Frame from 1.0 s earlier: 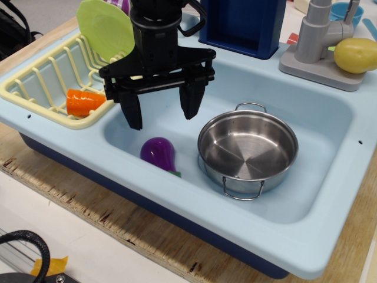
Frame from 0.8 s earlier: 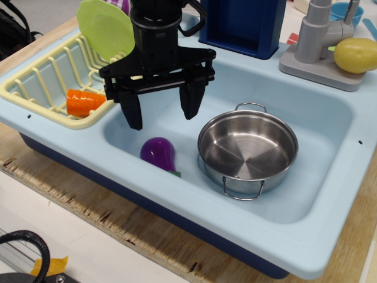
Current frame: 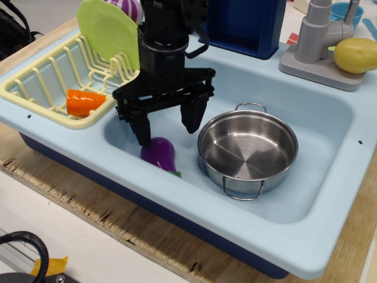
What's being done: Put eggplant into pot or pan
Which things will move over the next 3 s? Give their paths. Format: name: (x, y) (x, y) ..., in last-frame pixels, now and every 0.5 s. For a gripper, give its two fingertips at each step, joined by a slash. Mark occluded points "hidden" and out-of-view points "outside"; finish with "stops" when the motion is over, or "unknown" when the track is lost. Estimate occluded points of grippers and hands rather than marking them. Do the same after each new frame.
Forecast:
purple toy eggplant: (161, 158) (161, 158) (164, 158) (164, 156) (160, 149) (164, 94) (222, 101)
black robot gripper: (145, 145)/(192, 132) (139, 162)/(184, 147) (143, 168)/(188, 156) (142, 163)/(183, 151) (136, 154)/(178, 141) (138, 98)/(185, 88) (196, 106)/(242, 93)

